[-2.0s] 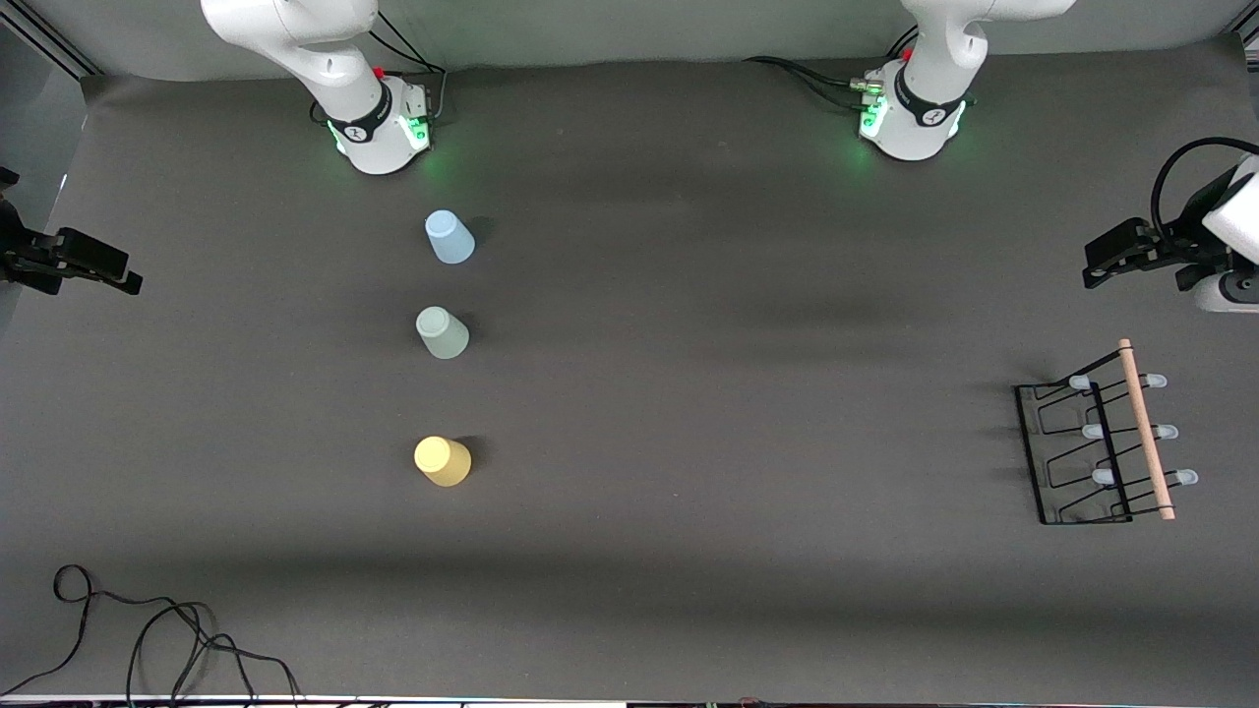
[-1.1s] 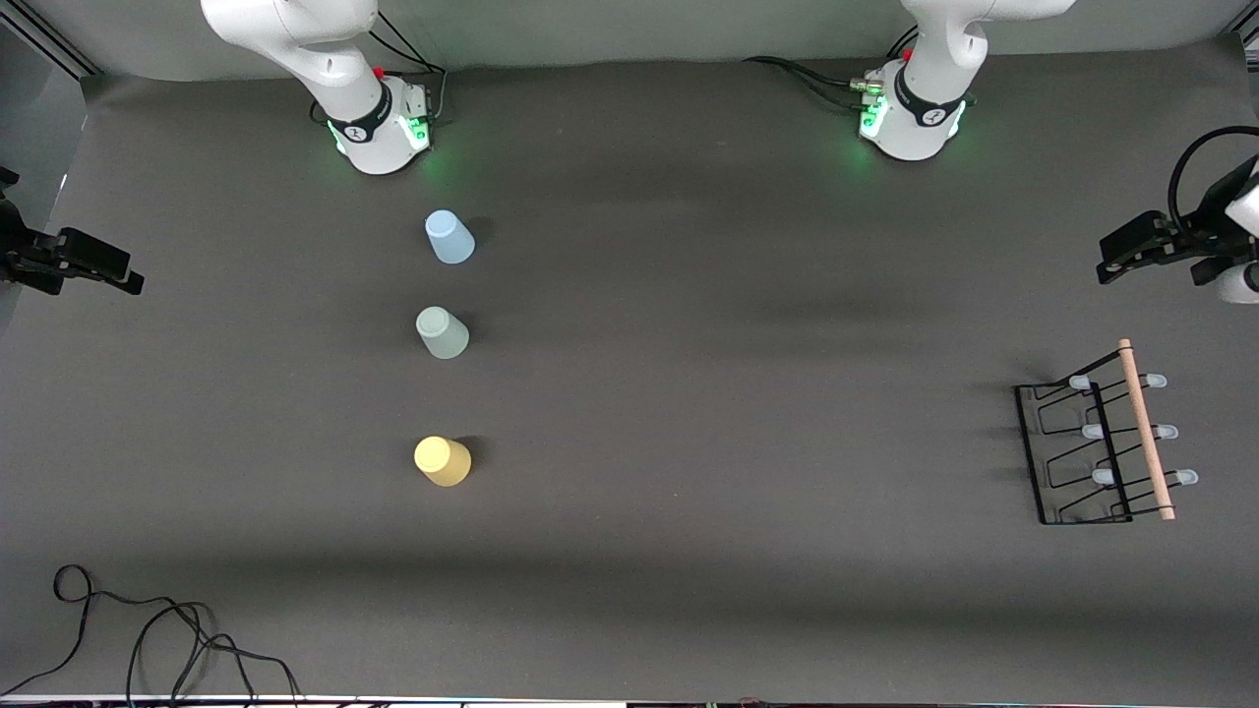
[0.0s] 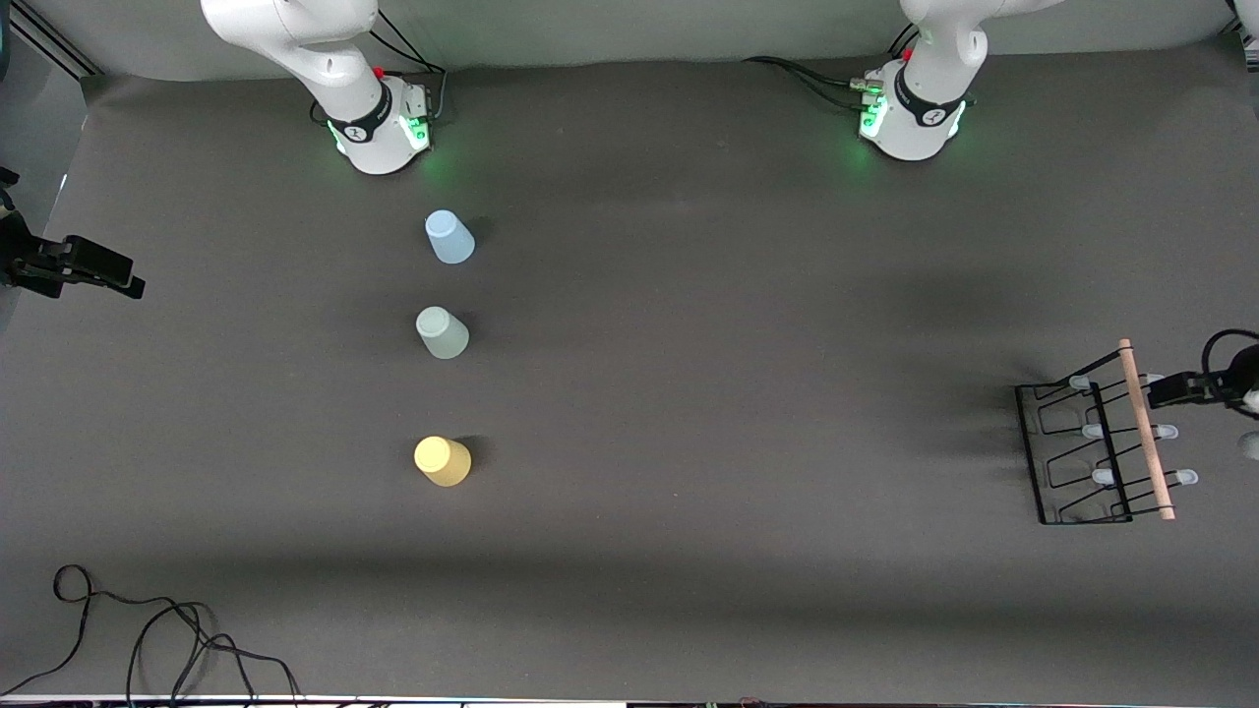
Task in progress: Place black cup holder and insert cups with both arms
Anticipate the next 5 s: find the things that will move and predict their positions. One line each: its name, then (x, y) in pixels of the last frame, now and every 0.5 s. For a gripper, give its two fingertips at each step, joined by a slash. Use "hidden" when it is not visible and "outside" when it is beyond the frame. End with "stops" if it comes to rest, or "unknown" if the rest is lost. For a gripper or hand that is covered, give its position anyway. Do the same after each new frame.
black wire cup holder with wooden handle: (1100, 441) (1100, 441) (1103, 439) (1076, 430) (932, 409) (794, 374) (690, 342) (628, 328) (616, 319) stops
robot's left gripper: (1155, 401)/(1224, 400) (1122, 408)/(1163, 409) (1131, 407)/(1143, 407) (1107, 389)/(1119, 391) (951, 362)/(963, 363) (791, 315)/(803, 316) (684, 288)/(694, 288) (618, 278)/(628, 278) (593, 280)/(624, 280) (655, 308)/(720, 300) (865, 322)/(937, 311)
robot's right gripper: (63, 290)/(139, 291) (63, 290)/(139, 291) (63, 290)/(139, 292) (63, 291)/(139, 292) (64, 291)/(139, 292) (64, 291)/(140, 292) (64, 291)/(140, 292) (96, 293)/(169, 294) (198, 289)/(265, 297) (295, 296)/(353, 301) (368, 310)/(420, 316)

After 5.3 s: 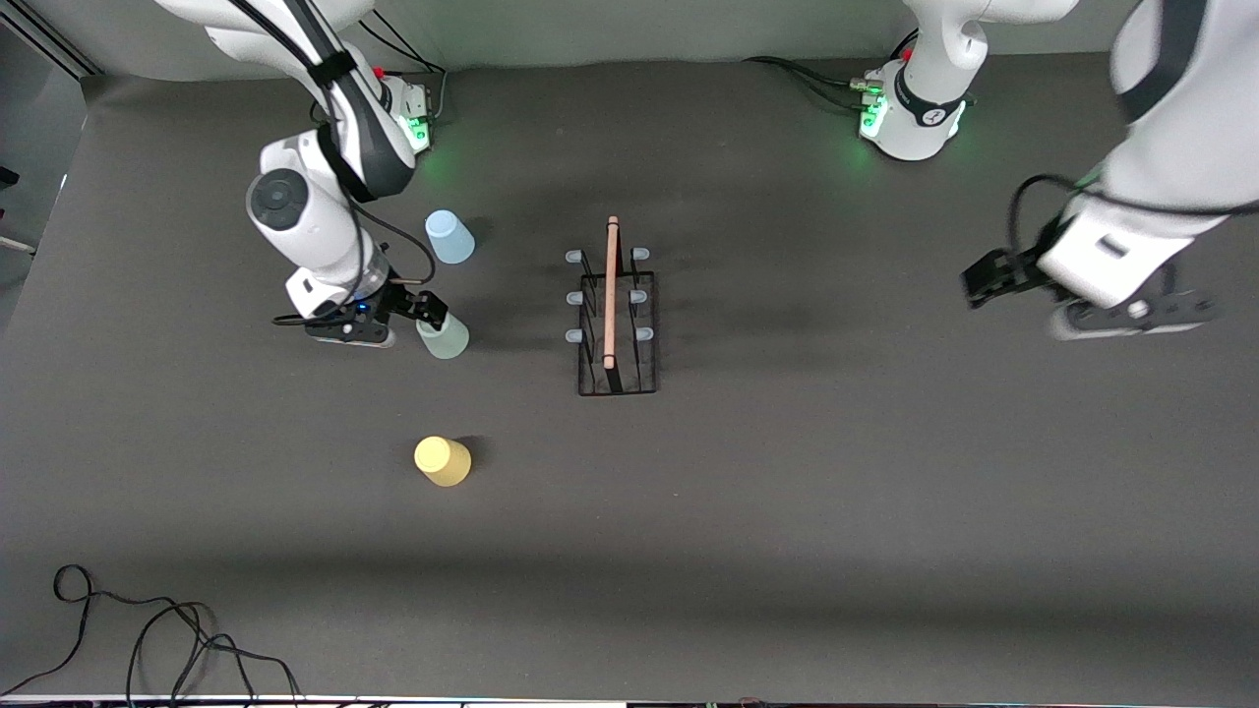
pale green cup: (443, 332) (442, 332) (437, 331) (438, 311) (486, 262) (527, 262) (568, 263) (581, 266) stops
robot's left gripper: (974, 301)/(1053, 294) (1050, 265)/(1135, 265) (1065, 245)/(1155, 247) (1057, 247)/(1145, 250) (1062, 255)/(1151, 257) (1058, 261)/(1146, 263) (1062, 262)/(1149, 264) stops
robot's right gripper: (388, 321)/(437, 326) (405, 330)/(452, 334) (415, 335)/(447, 337) (400, 311)/(435, 316) (469, 248)/(506, 258) (540, 249)/(575, 261) (548, 256)/(588, 270) (527, 259)/(578, 277) (418, 331)/(474, 345) (409, 409)/(459, 421) (400, 442)/(450, 455)

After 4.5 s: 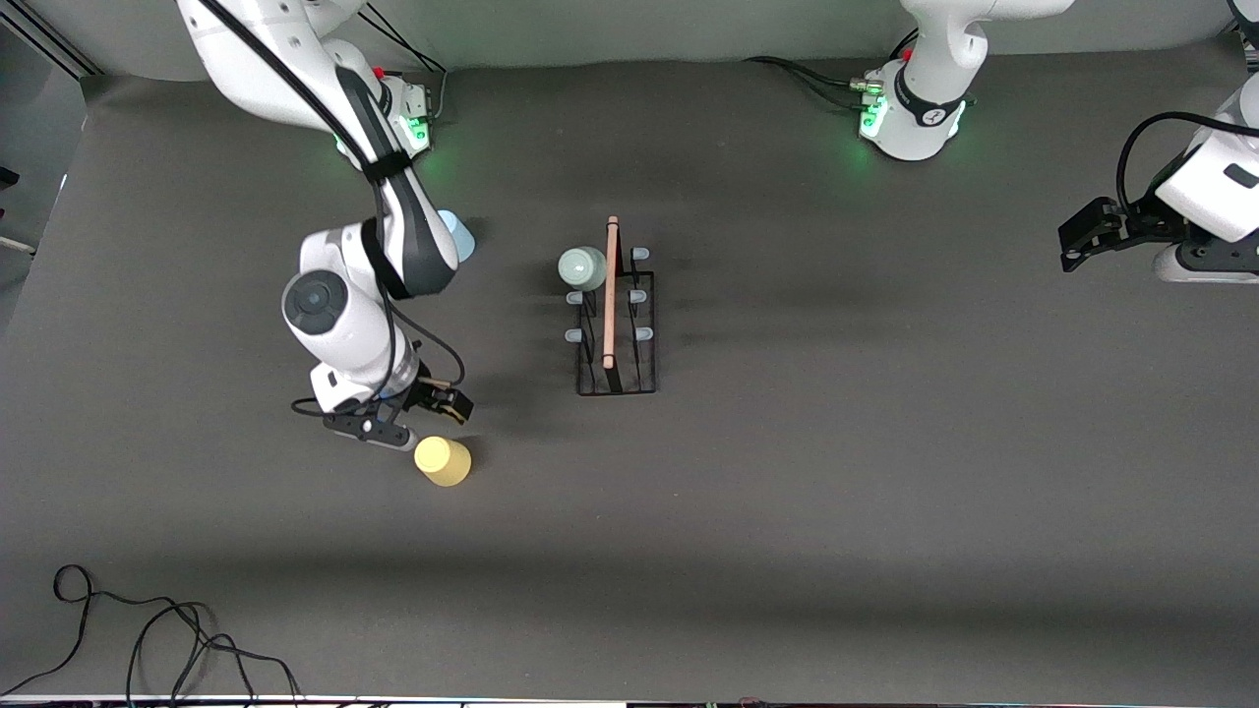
yellow cup: (443, 460) (443, 460) (443, 460) (451, 457) (483, 397) (542, 355) (576, 338) stops
robot's left gripper: (1069, 264)/(1157, 265) (1069, 264)/(1157, 265) (1069, 264)/(1157, 265) (1069, 264)/(1157, 265) (1068, 264)/(1156, 265) (1058, 263)/(1143, 265) (1057, 262)/(1142, 265) (1048, 262)/(1133, 266) (1041, 267)/(1125, 271) (1036, 272)/(1119, 276) (1018, 271)/(1101, 274)
robot's right gripper: (409, 407)/(459, 419) (400, 441)/(450, 454) (412, 458)/(460, 472) (425, 460)/(459, 469) (455, 401)/(492, 411) (548, 335)/(585, 348) (547, 330)/(583, 342) (533, 328)/(586, 348) (400, 322)/(459, 342) (211, 291)/(279, 300) (118, 280)/(187, 280)

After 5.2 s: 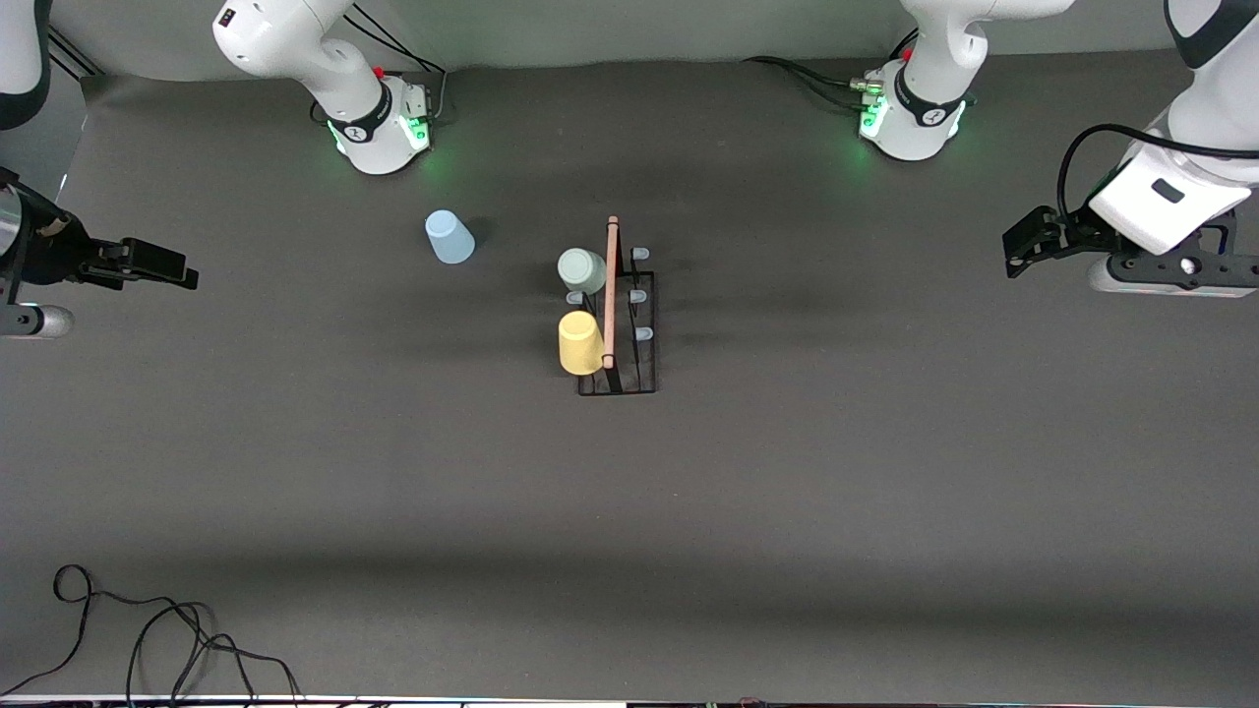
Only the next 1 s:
robot's left gripper: (1013, 270)/(1095, 274) (1017, 268)/(1100, 271) (1052, 267)/(1136, 269)

